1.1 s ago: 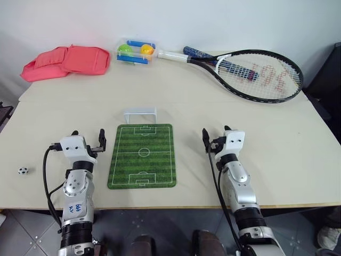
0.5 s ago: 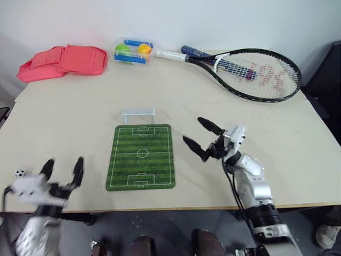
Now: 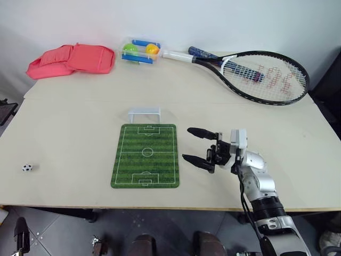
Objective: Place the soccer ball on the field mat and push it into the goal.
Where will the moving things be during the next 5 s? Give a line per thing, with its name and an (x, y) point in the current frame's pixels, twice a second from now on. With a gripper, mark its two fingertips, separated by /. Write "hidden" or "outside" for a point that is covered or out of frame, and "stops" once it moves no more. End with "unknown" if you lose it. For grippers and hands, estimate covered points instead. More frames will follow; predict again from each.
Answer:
small soccer ball: (27, 168) (23, 171) (22, 171) (25, 170) (55, 157) (121, 163) (142, 176) (143, 175) (143, 175) (143, 175) (143, 162)
left gripper: (0, 220)/(21, 217) (0, 183)/(12, 181) (2, 170)/(25, 166) (15, 168)/(35, 163) (55, 152)/(64, 154) (126, 157)/(129, 166) (148, 171)/(148, 181) (143, 177)/(144, 186) (135, 187)/(135, 195) (126, 198)/(127, 204) (120, 190)/(121, 195)
right gripper: (182, 155)/(187, 130) (181, 157)/(186, 131) (179, 159)/(184, 133) (178, 159)/(184, 133) (184, 163)/(188, 134) (206, 179)/(207, 146) (215, 188)/(217, 156) (214, 188)/(217, 156) (212, 186)/(215, 155) (211, 184)/(214, 153) (208, 177)/(214, 147)

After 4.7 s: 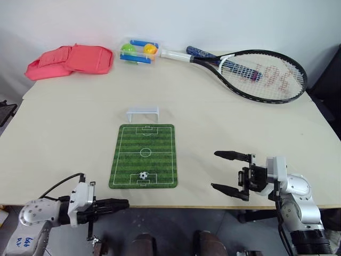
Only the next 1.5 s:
small soccer ball: (143, 175) (143, 153) (142, 131) (142, 113)
left gripper: (128, 201)/(129, 205) (114, 183)/(115, 187) (99, 166)/(101, 170) (87, 152)/(90, 155)
right gripper: (210, 184)/(214, 153) (207, 172)/(214, 144) (204, 159)/(215, 134) (201, 149)/(216, 127)

